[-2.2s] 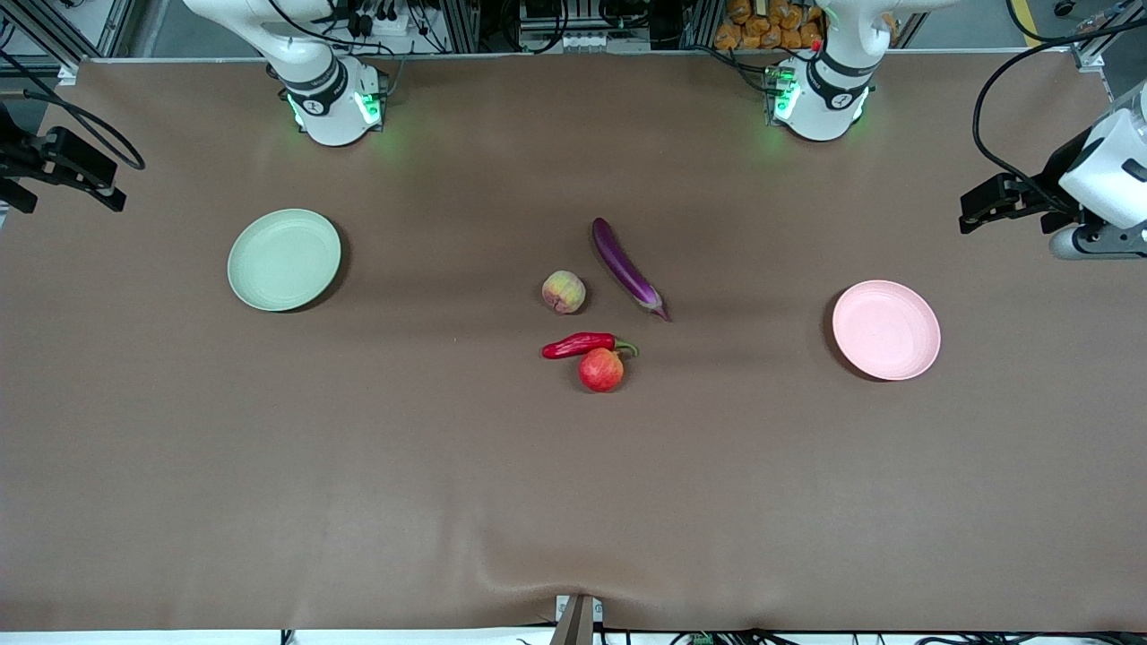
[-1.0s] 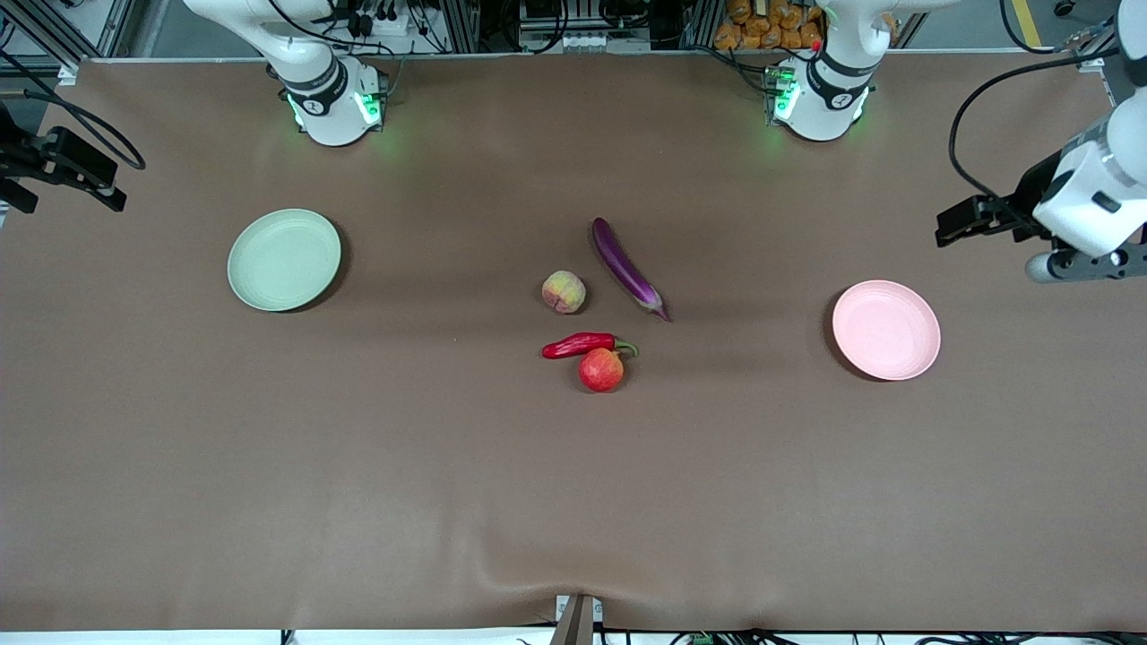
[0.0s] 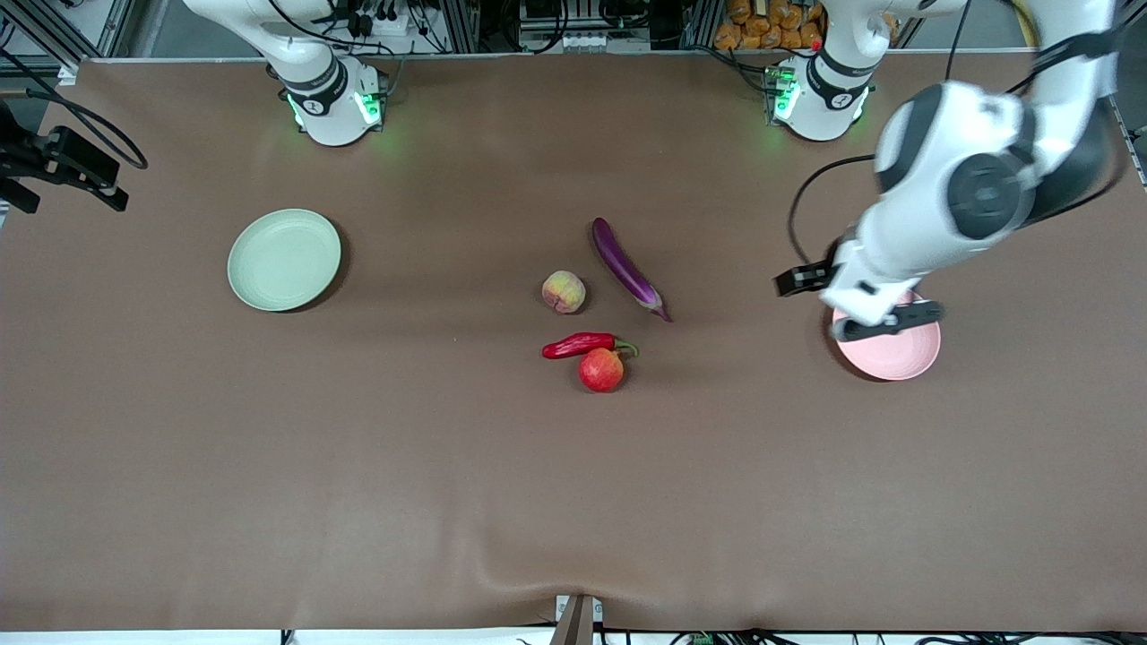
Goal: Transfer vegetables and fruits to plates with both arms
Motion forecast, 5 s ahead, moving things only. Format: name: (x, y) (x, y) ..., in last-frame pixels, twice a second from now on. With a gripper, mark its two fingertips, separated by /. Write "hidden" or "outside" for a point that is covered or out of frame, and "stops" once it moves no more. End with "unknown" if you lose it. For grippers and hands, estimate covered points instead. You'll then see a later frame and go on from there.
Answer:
purple eggplant: (627, 269) (627, 269) (627, 269) (627, 269) (627, 269) (629, 269) (665, 277) (704, 286) (756, 299) (873, 333) (885, 324)
robot's left gripper: (788, 292)/(844, 278) (706, 279)/(756, 262) (637, 289)/(676, 264) (625, 291)/(661, 264) (613, 279)/(649, 254) (618, 277)/(641, 260) (623, 273)/(637, 263) (657, 272)/(672, 259) (772, 325)/(781, 306) (894, 355)/(898, 334) (898, 340)/(907, 323)
robot's right gripper: (41, 207)/(123, 204) (44, 207)/(126, 204) (46, 207)/(127, 204) (48, 208)/(130, 204) (50, 210)/(131, 207) (51, 210)/(132, 207) (116, 245)/(190, 238) (230, 263)/(294, 246) (370, 271)/(427, 270) (476, 281)/(519, 304) (520, 281)/(558, 308)

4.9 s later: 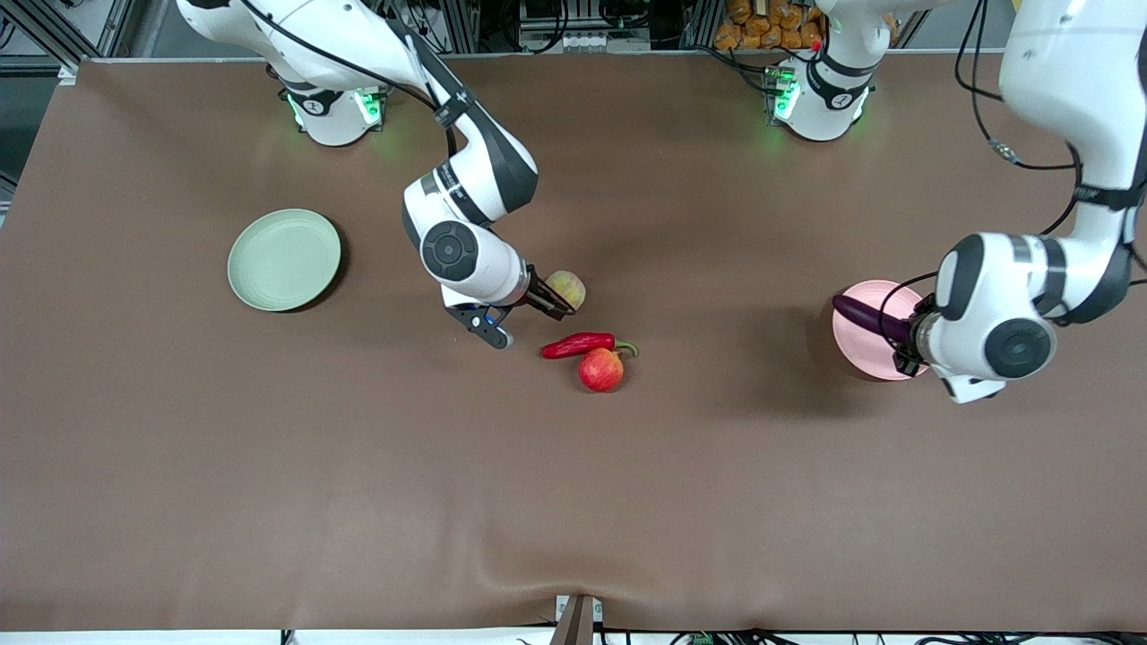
purple eggplant: (884, 326) (898, 311) (900, 307) (897, 309) (878, 319) (889, 324) stops
yellow-pink peach: (563, 292) (563, 292) (552, 293) (515, 295) (304, 287) (256, 257) (256, 264) (256, 271) (257, 271) (258, 271) hidden
robot's left gripper: (899, 342)/(906, 324) (902, 327)/(917, 315) (903, 320)/(920, 310) (896, 324)/(912, 313) (879, 335)/(918, 309) (852, 341)/(894, 306) (732, 339)/(766, 296) (616, 356)/(644, 313) (558, 358)/(569, 314) (558, 374)/(559, 330) (559, 369)/(559, 327)
robot's right gripper: (518, 281)/(556, 308) (543, 278)/(580, 304) (551, 278)/(580, 298) (512, 283)/(544, 302) (299, 275)/(341, 279) (232, 253)/(270, 250) (229, 266)/(263, 259) (226, 261)/(266, 253) (210, 267)/(253, 261) (272, 285)/(316, 285) (339, 284)/(385, 291)

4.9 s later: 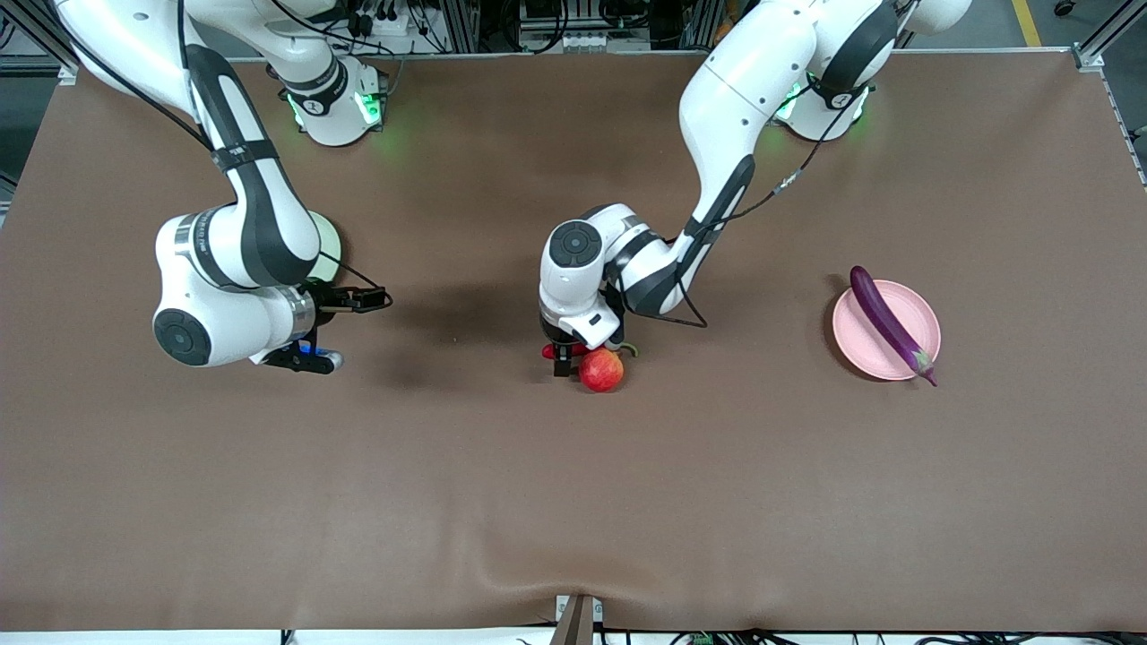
red chili pepper: (586, 344) (585, 345) (579, 341) (614, 336) (690, 338) (753, 337) (792, 334) (831, 330) (854, 328) stops
red pomegranate: (602, 369) (601, 370) (599, 371) (598, 370) (601, 370) (602, 369) (602, 369) (602, 369) (566, 354) (481, 319) (397, 284)
robot's left gripper: (559, 370)/(559, 328) (558, 362)/(557, 336) (550, 357)/(550, 343) (551, 318)/(551, 303) (624, 314)/(630, 297) (733, 322)/(743, 307) (793, 307)/(805, 294) (833, 303)/(846, 292) (839, 306)/(853, 296) (846, 313)/(867, 298) (838, 329)/(879, 300)
robot's right gripper: (336, 285)/(382, 291) (358, 278)/(403, 288) (363, 277)/(408, 287) (396, 269)/(440, 283) (473, 280)/(511, 305) (543, 311)/(571, 342) (593, 338)/(616, 370) (594, 345)/(616, 378) (594, 355)/(613, 381) (558, 345)/(584, 371) (384, 306)/(422, 319)

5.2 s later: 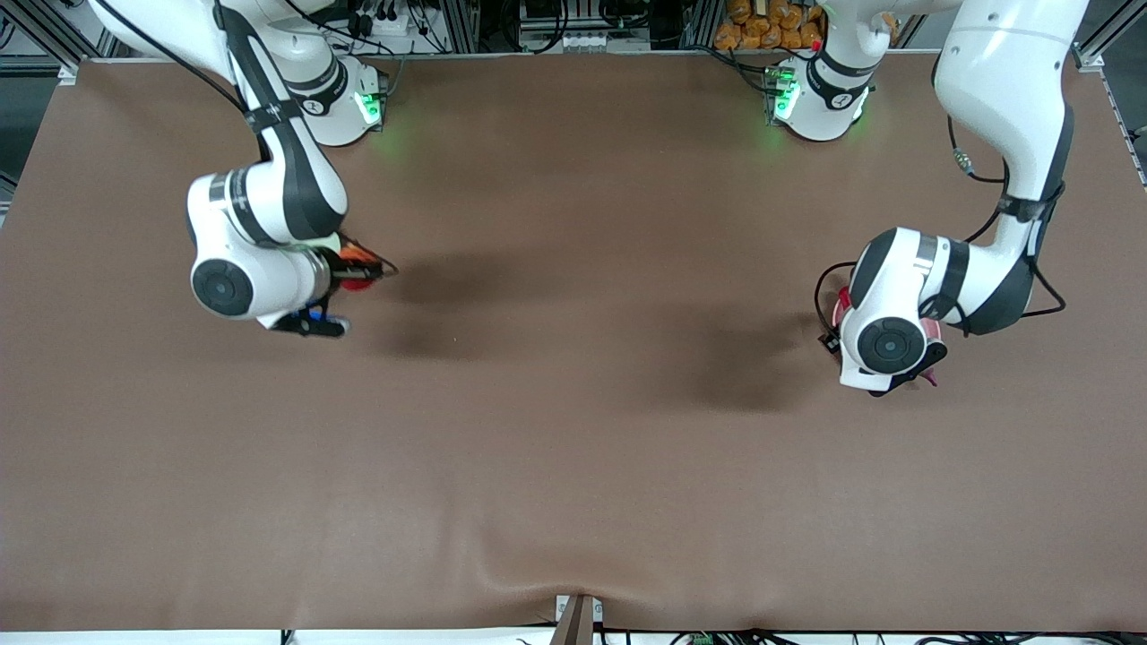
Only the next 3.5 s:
red pomegranate: (355, 267) (329, 262) (306, 258) stops
robot's left gripper: (838, 331)/(881, 300) (828, 332)/(877, 299) (884, 279)/(951, 251) (933, 261)/(1007, 241) (995, 213)/(1076, 200) (988, 197)/(1071, 189) (977, 180)/(1057, 177) (981, 178)/(1061, 177)
robot's right gripper: (333, 260)/(373, 265) (284, 244)/(321, 246) (282, 253)/(319, 254) (263, 258)/(310, 259) (186, 295)/(247, 292) (117, 267)/(191, 259) (119, 214)/(194, 207) (71, 217)/(151, 214)

